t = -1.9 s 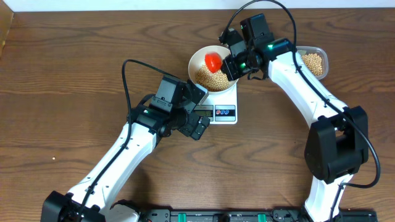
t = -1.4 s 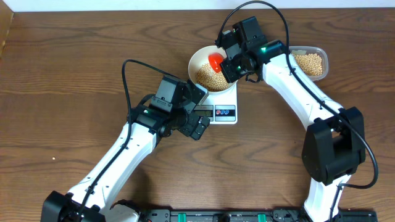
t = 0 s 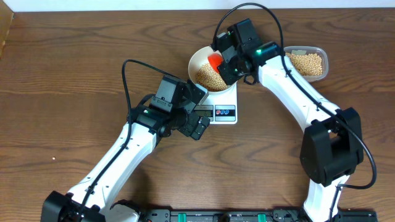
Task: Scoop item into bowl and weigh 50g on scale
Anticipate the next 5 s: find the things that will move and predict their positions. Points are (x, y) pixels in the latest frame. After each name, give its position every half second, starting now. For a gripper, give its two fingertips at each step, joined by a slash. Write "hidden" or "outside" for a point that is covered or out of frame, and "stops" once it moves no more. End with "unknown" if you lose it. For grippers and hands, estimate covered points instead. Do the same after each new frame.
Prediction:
red plastic scoop: (218, 64) (213, 68) (211, 69) (209, 69) (208, 68) (212, 62) (215, 52) (220, 46) (253, 40) (288, 44) (310, 55)
robot's right gripper: (223, 71)/(223, 71) (219, 74)/(219, 74) (217, 77)/(217, 77) (214, 77)/(214, 77) (212, 76)/(212, 76) (218, 67)/(218, 67) (225, 58)/(225, 58) (231, 52)/(231, 52) (261, 44)/(261, 44) (298, 52)/(298, 52) (318, 61)/(318, 61)

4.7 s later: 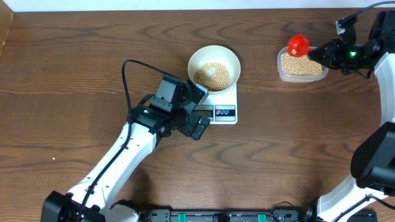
red plastic scoop: (303, 48) (314, 59) hidden hidden hidden (307, 61) (306, 67) stops
robot's right gripper: (310, 55)/(310, 55) (316, 64)/(316, 64) (304, 62)/(304, 62) (305, 62)/(305, 62) (310, 54)/(310, 54) (306, 65)/(306, 65) (300, 66)/(308, 77) (297, 68)/(311, 89) (293, 70)/(312, 93) (301, 60)/(325, 79) (308, 75)/(337, 90)

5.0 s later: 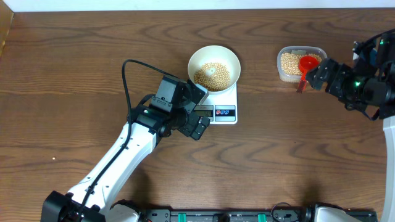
robot's left gripper: (185, 106)/(208, 123) (185, 106)/(208, 123) (185, 106)/(208, 123) (185, 106)/(208, 123) (185, 106)/(208, 124) (185, 106)/(208, 123) (185, 106)/(208, 123) (185, 106)/(208, 123) (185, 106)/(208, 124) (185, 106)/(208, 123) (170, 95)/(194, 119)
robot's right gripper: (308, 75)/(337, 90) (313, 76)/(346, 88) (322, 78)/(360, 84) (312, 118)/(348, 122) (308, 124)/(342, 128) (307, 121)/(342, 124) (303, 122)/(338, 124) stops

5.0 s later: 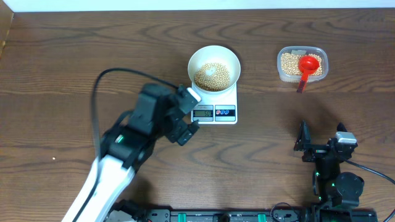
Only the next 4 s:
robot's left gripper: (173, 96)/(196, 120) (105, 102)/(143, 112) (88, 124)/(126, 122) (96, 125)/(130, 122) stops

